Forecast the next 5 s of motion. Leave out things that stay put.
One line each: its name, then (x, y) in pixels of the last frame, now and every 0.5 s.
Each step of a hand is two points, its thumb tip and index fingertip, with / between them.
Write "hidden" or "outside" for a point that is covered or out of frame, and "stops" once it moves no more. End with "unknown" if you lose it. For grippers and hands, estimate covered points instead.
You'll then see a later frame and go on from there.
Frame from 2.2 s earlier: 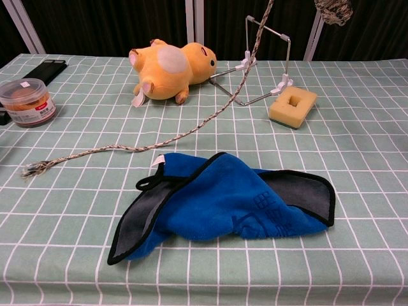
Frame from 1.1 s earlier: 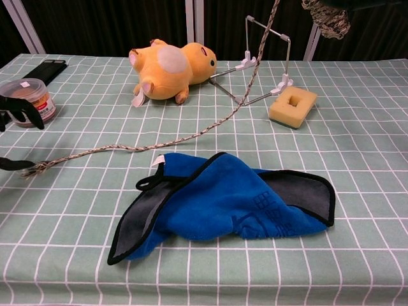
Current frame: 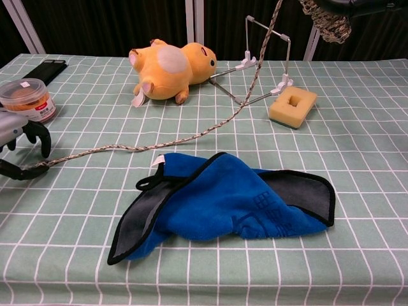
braided rope bundle with loose end: (242, 107) (242, 107) (243, 106) (244, 94) (241, 56) (219, 57) (205, 62) (187, 71) (170, 80) (170, 73) (188, 46)
left robot hand: (48, 168)/(46, 157) (44, 167)/(41, 161) (39, 159)/(37, 153) (28, 133)/(25, 127) outside outside outside outside outside outside outside
right robot hand: outside outside outside outside (260, 35)/(269, 4) (232, 50)/(235, 17) (214, 63)/(218, 32) (190, 75)/(195, 45) (168, 86)/(171, 53) (176, 82)/(175, 40) (192, 51)/(197, 13)

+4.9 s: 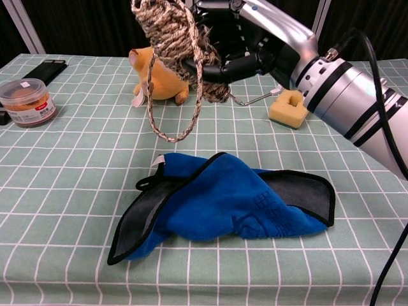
braided rope bundle with loose end: (180, 54) (220, 13) (255, 2) (288, 2) (262, 4) (229, 14) (188, 34) (169, 47) (143, 68) (128, 63) (124, 48)
right robot hand: (184, 63)/(189, 16) (223, 3)/(233, 0) outside outside outside (249, 7)/(256, 0) (194, 35)/(202, 5) (168, 53)/(175, 23) (141, 77)/(143, 44) (133, 79)/(131, 35) (137, 73)/(131, 16)

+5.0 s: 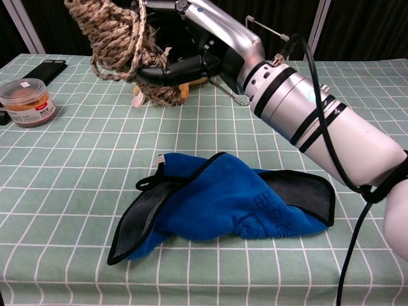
braided rope bundle with loose end: (124, 48) (170, 18) (209, 5) (239, 2) (259, 3) (236, 6) (193, 9) (161, 22) (131, 40) (122, 51) (120, 43)
right robot hand: (137, 73)/(131, 16) (169, 29)/(178, 0) outside outside outside outside (195, 4)/(203, 0) (158, 26)/(170, 1) (127, 48)/(134, 15) (123, 63)/(127, 25) (120, 54)/(127, 13)

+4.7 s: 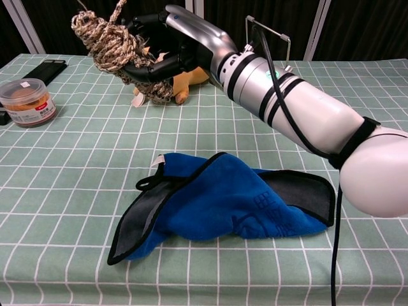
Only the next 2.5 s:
braided rope bundle with loose end: (120, 55) (119, 35) (135, 16) (188, 8) hidden hidden
right robot hand: (124, 68)/(126, 29) (117, 45)/(127, 3) (123, 6)/(137, 0) outside outside outside

